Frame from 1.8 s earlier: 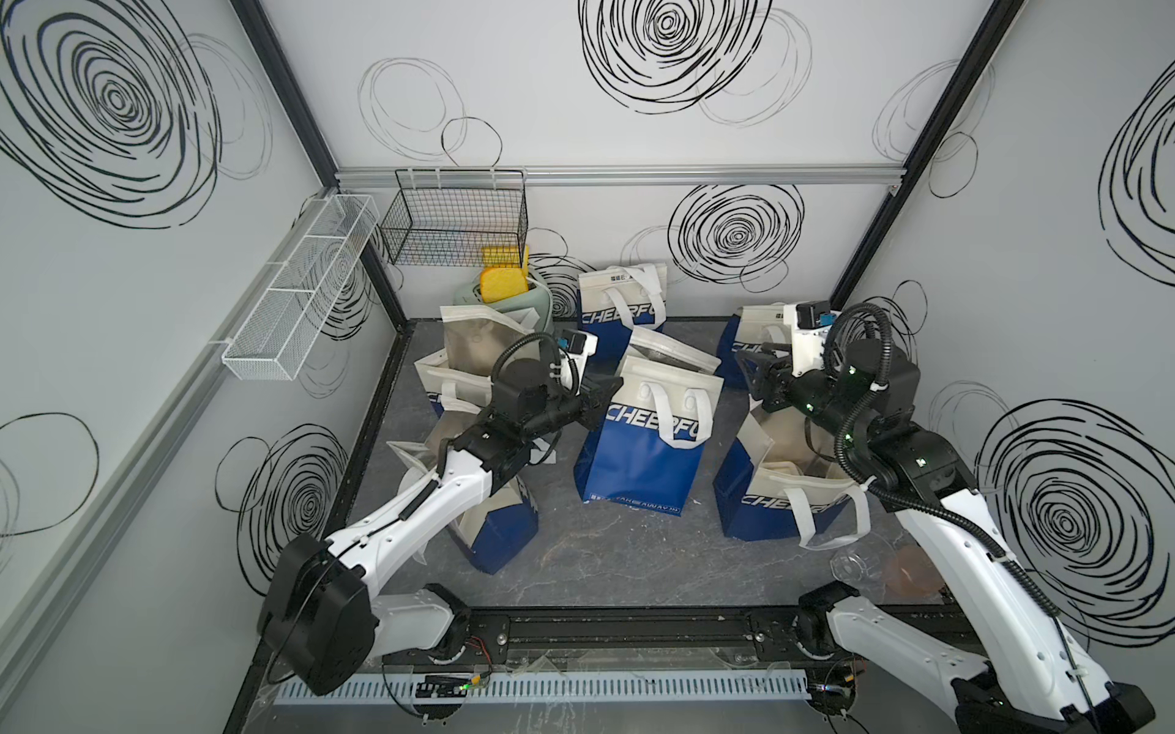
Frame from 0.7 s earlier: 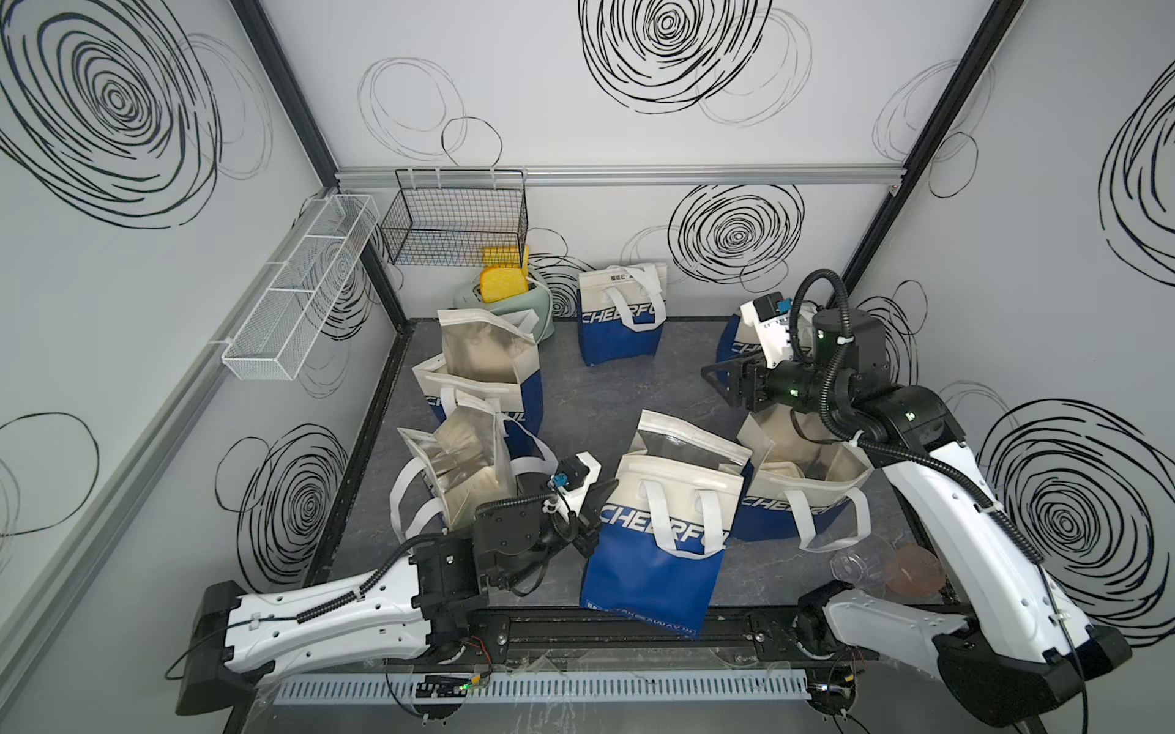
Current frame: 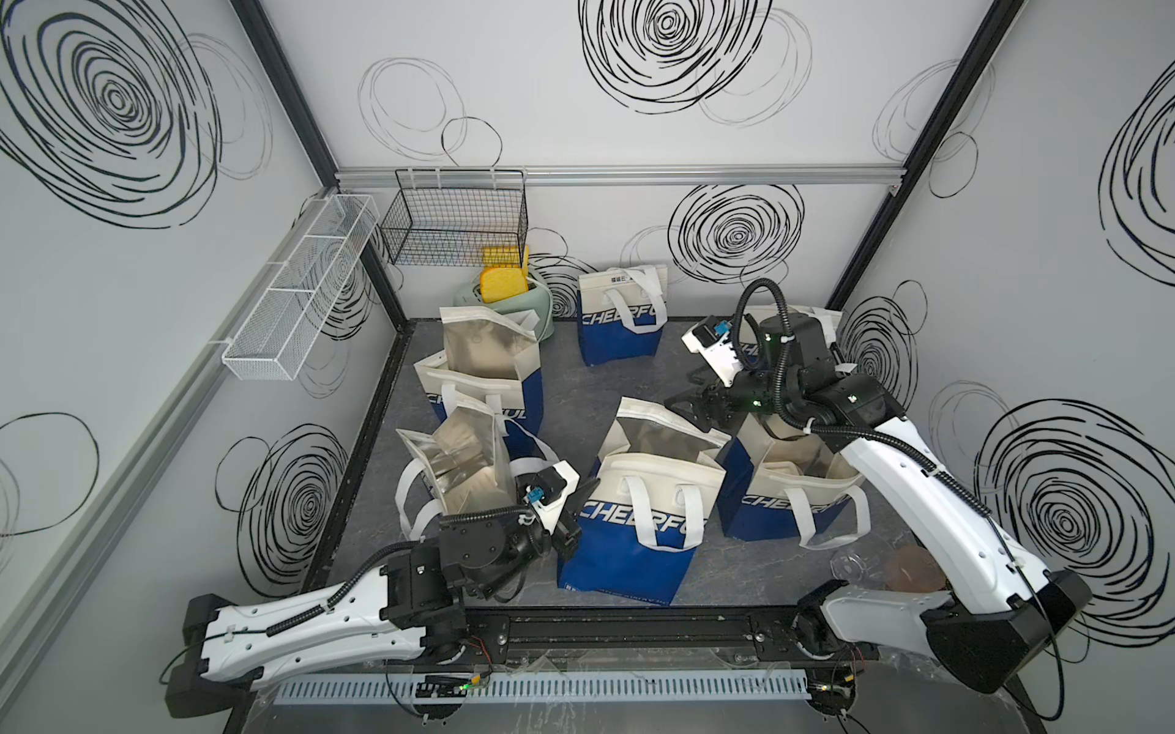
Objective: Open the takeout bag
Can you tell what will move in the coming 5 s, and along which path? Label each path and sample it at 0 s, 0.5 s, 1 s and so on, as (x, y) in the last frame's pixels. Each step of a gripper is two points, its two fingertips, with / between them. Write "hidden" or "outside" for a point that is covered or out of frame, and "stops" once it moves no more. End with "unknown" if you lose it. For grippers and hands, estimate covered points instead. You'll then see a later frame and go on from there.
blue and white takeout bag: (641, 503) (635, 499) (636, 495) (637, 491) (650, 420) (643, 457) (651, 474) (655, 483) stops
left gripper: (595, 481)/(575, 545) (589, 479)/(567, 545) (596, 488)/(575, 547) (603, 497)/(582, 548) (589, 461)/(576, 512) (576, 418)/(571, 453) (585, 371)/(582, 419) (600, 350)/(599, 396) (615, 338)/(614, 378) (622, 329)/(621, 363) (630, 321)/(627, 349)
right gripper: (665, 402)/(694, 428) (657, 426)/(690, 448) (664, 422)/(694, 444) (671, 419)/(697, 439) (679, 393)/(694, 407) (681, 404)/(688, 413) (692, 425)/(698, 432) (693, 429)/(708, 444) (700, 416)/(724, 445) (719, 406)/(741, 442) (738, 395)/(757, 440)

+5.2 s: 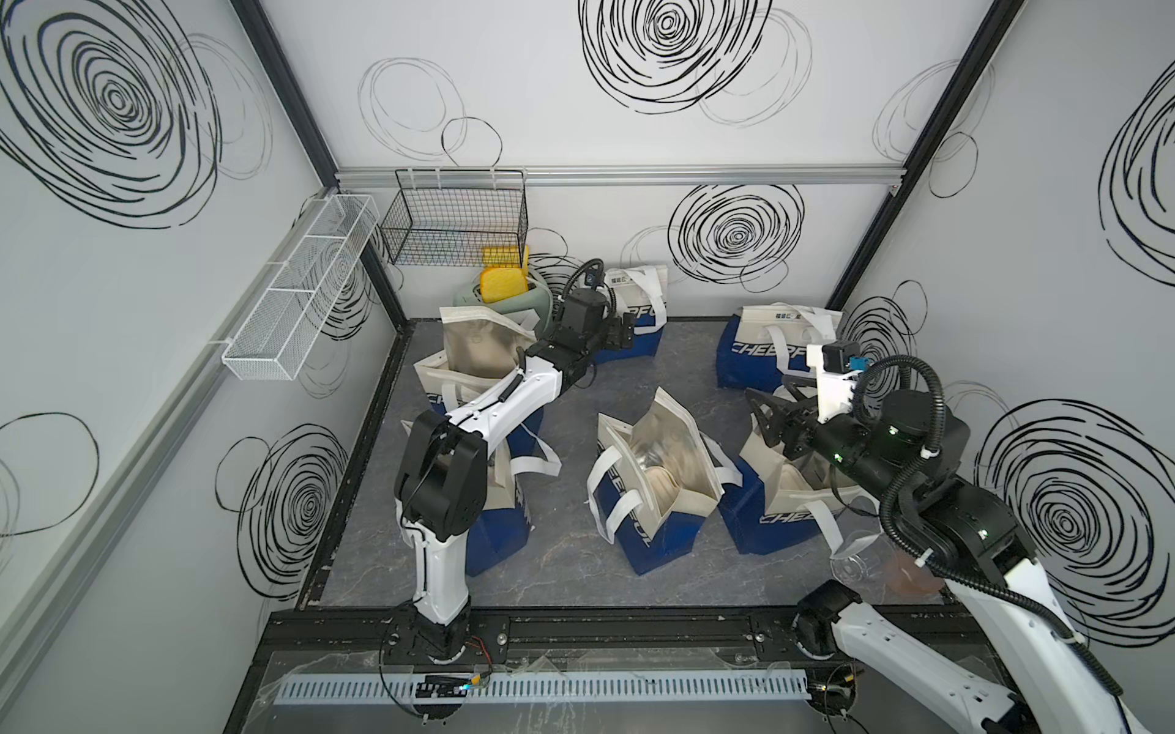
blue and white takeout bag: (621, 314) (621, 314) (621, 314) (621, 314) (621, 314) (623, 316) (628, 321) (635, 328) (643, 325) (652, 321) (658, 318)
left gripper: (633, 317)/(630, 343) (620, 312)/(618, 339) (615, 312)/(612, 341) (608, 309)/(605, 339) (608, 308)/(603, 336) (611, 308)/(603, 337) (611, 310)/(603, 341) (622, 319)/(614, 351) (632, 319)/(621, 352) stops
right gripper: (745, 391)/(764, 439) (735, 387)/(756, 432) (723, 385)/(746, 427) (711, 385)/(736, 425) (707, 385)/(732, 424) (707, 385)/(732, 424) (707, 385)/(732, 424) (703, 372)/(728, 414) (673, 331)/(696, 372) (646, 313)/(667, 351) (632, 323)/(652, 358)

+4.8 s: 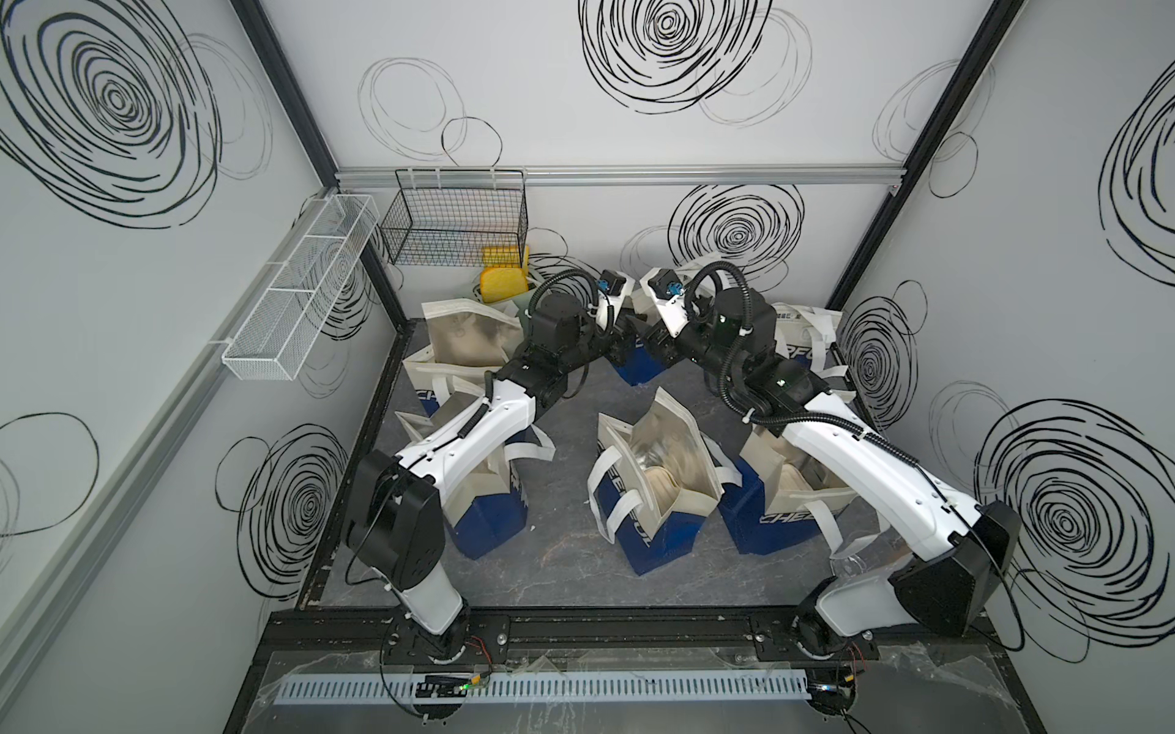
blue and white takeout bag: (657, 319) (659, 316) (659, 327) (663, 331) (666, 328) (661, 337) (656, 345) (655, 348) (657, 347) (656, 343) (654, 337)
left gripper: (639, 325)/(628, 356) (637, 321)/(626, 354) (640, 331)/(629, 361) (640, 336)/(629, 365) (639, 334)/(628, 363) (639, 343)/(628, 371) (639, 352)/(628, 379) (640, 359)/(628, 384) (642, 363)/(629, 389) (642, 359)/(630, 386) (641, 348)/(630, 377)
right gripper: (632, 323)/(652, 358) (632, 323)/(652, 358) (633, 325)/(653, 359) (635, 339)/(653, 372) (640, 354)/(659, 387) (657, 357)/(677, 392) (674, 360)/(696, 396) (682, 364)/(704, 400) (684, 367)/(706, 404) (676, 363)/(697, 399) (661, 353)/(682, 388)

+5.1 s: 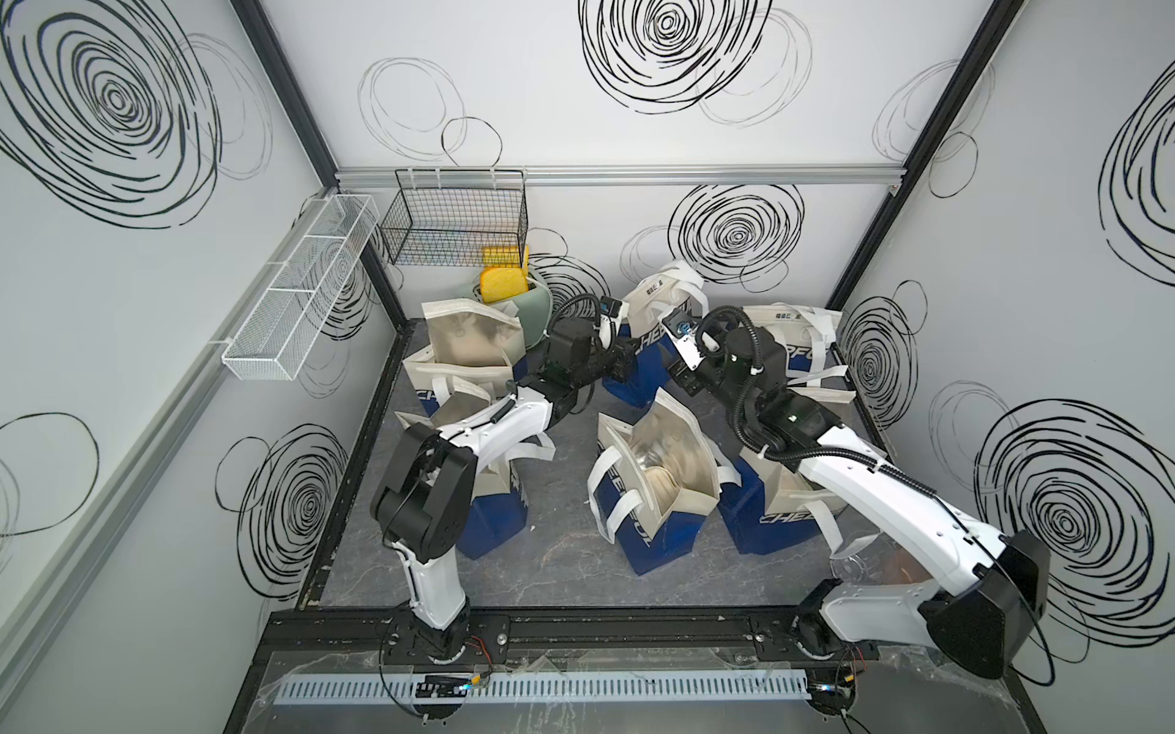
blue and white takeout bag: (654, 336) (654, 325) (656, 328) (658, 332) (659, 334) (660, 336) (661, 340) (655, 347) (645, 355) (635, 364) (633, 365)
left gripper: (641, 345)/(630, 374) (637, 335)/(625, 368) (637, 338)/(625, 371) (637, 343)/(626, 375) (637, 345)/(626, 376) (636, 346)/(625, 377) (634, 348)/(623, 379) (630, 349)/(618, 381) (624, 351)/(611, 384) (617, 358)/(606, 389) (618, 360)/(608, 391)
right gripper: (657, 350)/(678, 385) (640, 339)/(660, 374) (632, 332)/(652, 366) (625, 333)/(645, 365) (621, 333)/(641, 365) (621, 332)/(641, 365) (622, 332)/(642, 365) (625, 323)/(647, 363) (641, 307)/(663, 356) (670, 295)/(691, 348) (648, 314)/(674, 361)

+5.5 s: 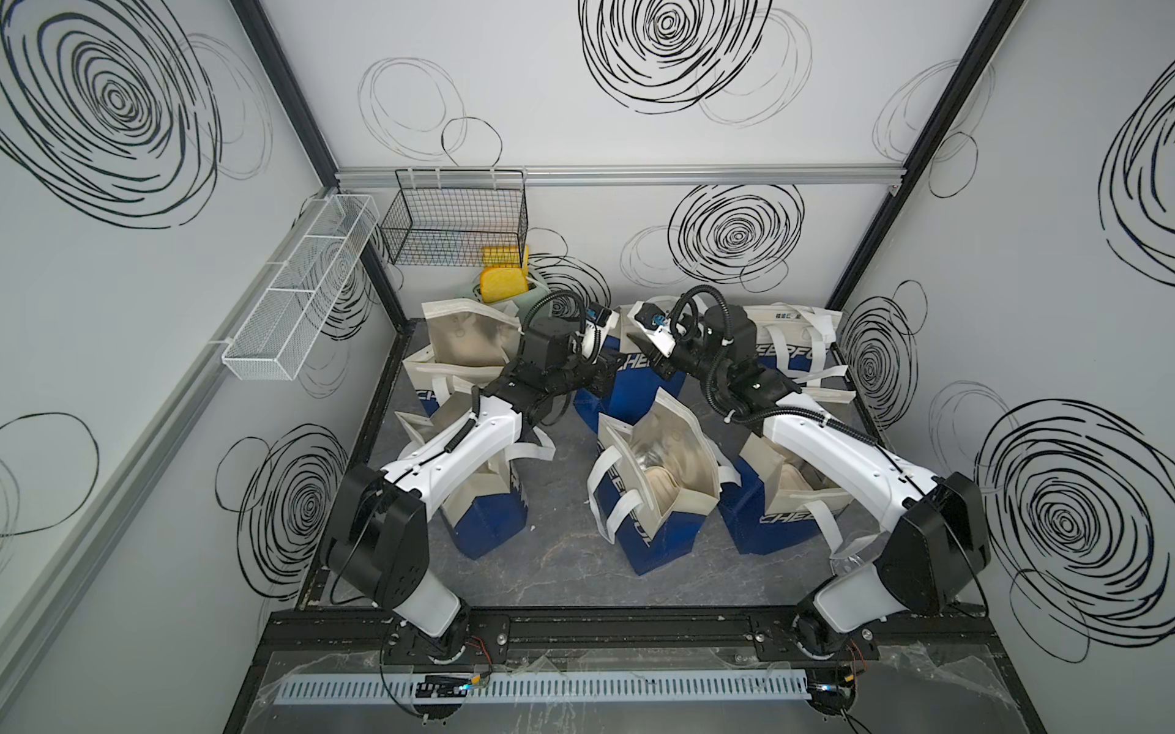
blue and white takeout bag: (632, 367) (634, 366) (637, 366) (629, 361) (618, 355) (612, 355) (601, 356) stops
left gripper: (619, 361)/(610, 393) (622, 361)/(612, 393) (622, 363)/(612, 394) (617, 355)/(607, 386) (609, 345)/(602, 375) (604, 344)/(598, 374) (598, 345)/(593, 375) (597, 342)/(591, 375) (600, 342)/(595, 376) (606, 344)/(600, 377) (612, 346)/(605, 379)
right gripper: (628, 332)/(657, 373) (626, 329)/(652, 371) (622, 330)/(647, 370) (632, 332)/(651, 364) (645, 337)/(659, 362) (648, 339)/(664, 364) (644, 332)/(668, 364) (634, 333)/(662, 367) (623, 328)/(652, 361) (618, 317)/(648, 352) (618, 315)/(646, 352)

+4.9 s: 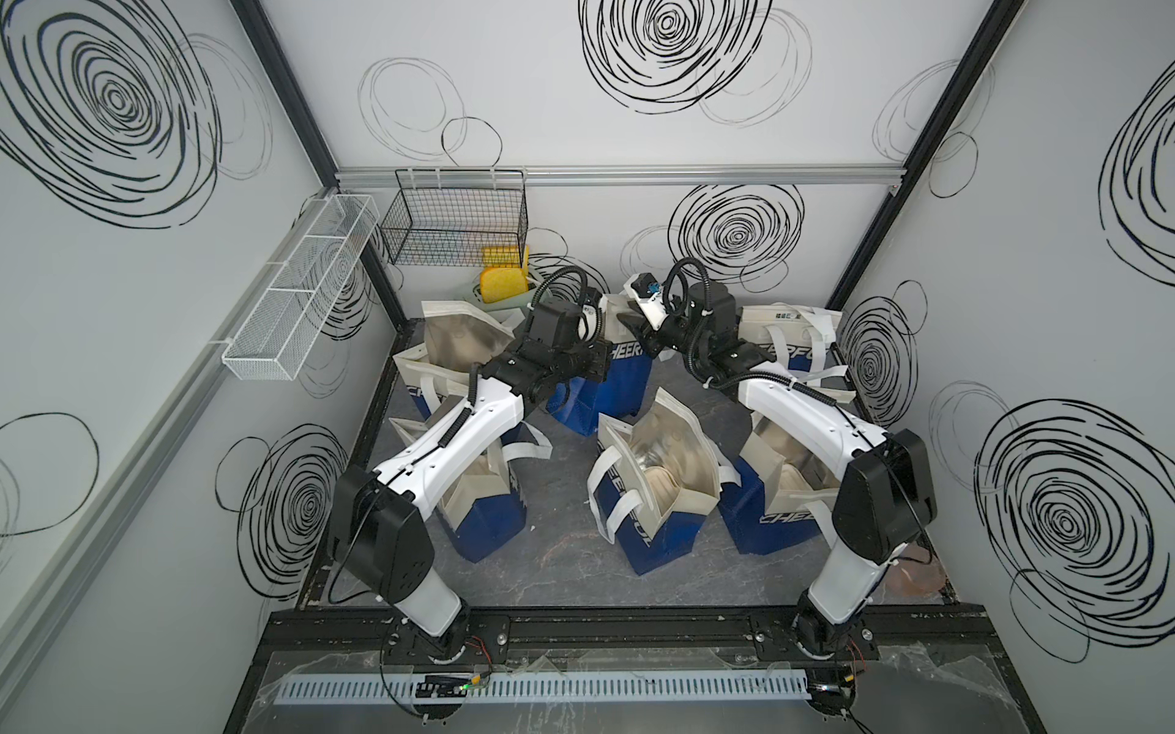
right gripper: (617, 316)/(646, 352) (619, 311)/(646, 349) (620, 307)/(646, 347) (622, 312)/(643, 351) (627, 312)/(649, 352) (636, 318)/(658, 356) (644, 324)/(666, 359) (641, 321)/(670, 357) (640, 329)/(668, 362) (639, 321)/(666, 356) (637, 313)/(664, 350)

